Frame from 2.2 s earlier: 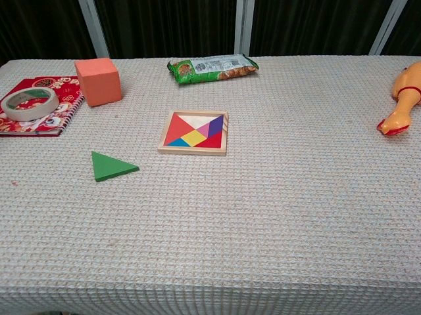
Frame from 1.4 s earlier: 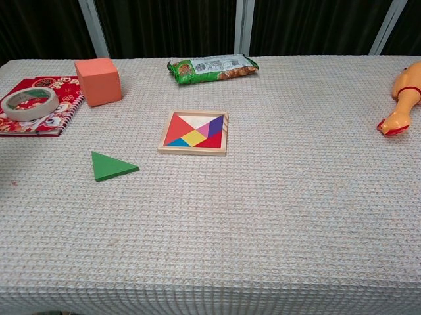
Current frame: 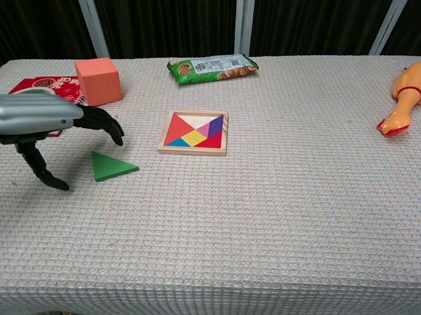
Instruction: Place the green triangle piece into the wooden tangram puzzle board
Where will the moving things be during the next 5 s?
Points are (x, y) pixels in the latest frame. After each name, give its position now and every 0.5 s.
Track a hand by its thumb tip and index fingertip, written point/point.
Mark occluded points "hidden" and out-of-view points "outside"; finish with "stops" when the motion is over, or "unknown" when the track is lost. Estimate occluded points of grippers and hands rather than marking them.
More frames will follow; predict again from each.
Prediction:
green triangle piece: (110, 166) (110, 166) (110, 166) (110, 166) (110, 166) (110, 166) (109, 155) (121, 135) (144, 121) (166, 115) (188, 110)
left robot hand: (68, 189)/(122, 144) (82, 190)/(128, 150) (87, 186)/(122, 154) (92, 182)/(121, 156) (95, 182)/(120, 158) (97, 182)/(119, 158) (97, 170)/(118, 146) (112, 151)/(128, 126) (138, 135)/(149, 112) (162, 128)/(170, 106) (185, 123)/(189, 102)

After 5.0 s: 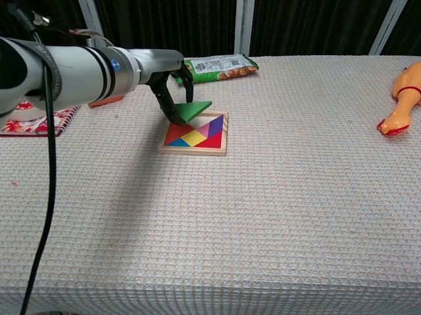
green triangle piece: (188, 110) (196, 112) (204, 112) (201, 115) stops
left robot hand: (185, 123)/(189, 102) (192, 125)/(197, 105) (201, 124)/(206, 104) (197, 127)/(204, 107) (199, 130)/(204, 109) (197, 124)/(209, 106) (197, 119)/(211, 96) (204, 121)/(221, 83) (214, 121)/(226, 79) (222, 119)/(228, 78) (218, 117)/(225, 79)

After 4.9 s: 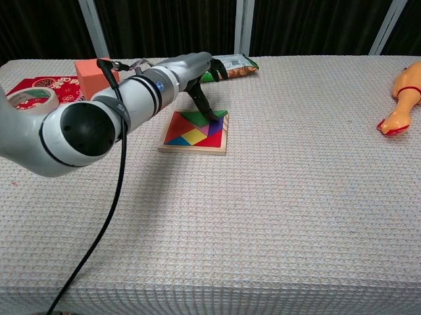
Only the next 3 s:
green triangle piece: (203, 117) (197, 114) stops
left robot hand: (219, 119)/(226, 79) (215, 110)/(222, 80) (218, 112)/(227, 88) (215, 119)/(226, 110) (205, 121)/(215, 113) (201, 121)/(211, 114) (197, 112)/(207, 104)

